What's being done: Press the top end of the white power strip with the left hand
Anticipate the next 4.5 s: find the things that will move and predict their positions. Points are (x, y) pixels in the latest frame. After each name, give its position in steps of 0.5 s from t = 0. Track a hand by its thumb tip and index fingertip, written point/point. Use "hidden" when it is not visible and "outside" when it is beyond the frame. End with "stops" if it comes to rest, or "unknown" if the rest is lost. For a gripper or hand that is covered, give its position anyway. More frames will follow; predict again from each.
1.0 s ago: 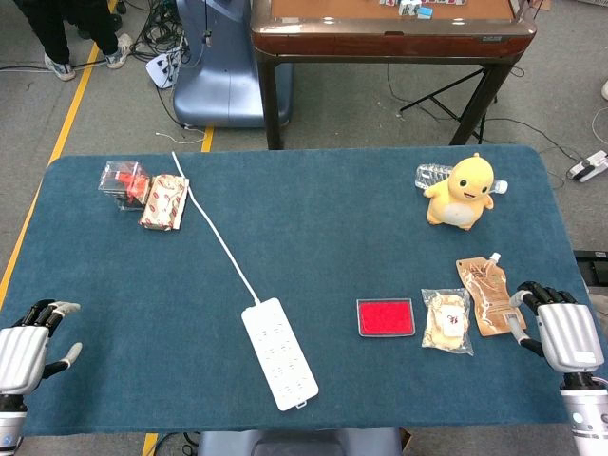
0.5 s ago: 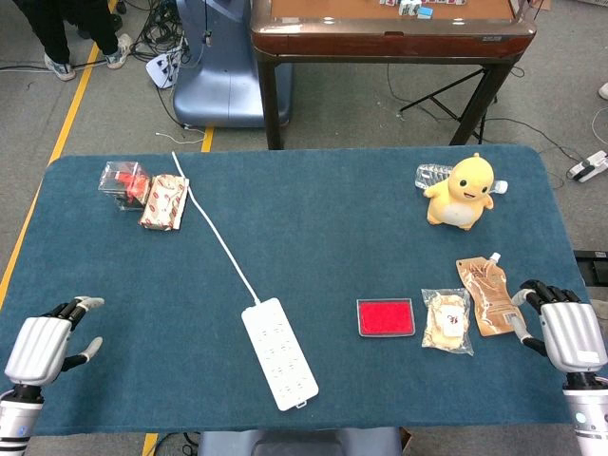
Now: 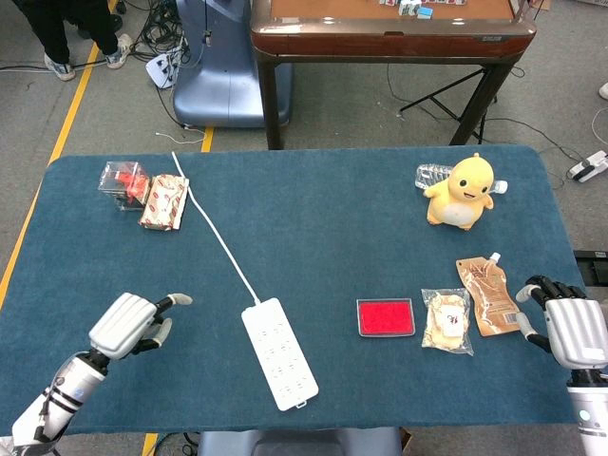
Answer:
left robot hand: (168, 322)/(190, 301) (231, 326)/(254, 312) (250, 329)/(272, 315) (251, 331)/(271, 319) (245, 329)/(263, 318) (244, 330)/(262, 319) (245, 331)/(263, 320) (241, 325)/(259, 313) (190, 311)/(211, 289) (108, 305)/(126, 279)
right robot hand: (520, 315)/(519, 299) (522, 311)/(521, 295) (518, 311)/(517, 295) (520, 311)/(519, 296) (518, 313)/(517, 297) (515, 314)/(514, 298) (515, 314)/(514, 298) (515, 314)/(514, 298) (510, 315)/(510, 298) (507, 316)/(507, 299)

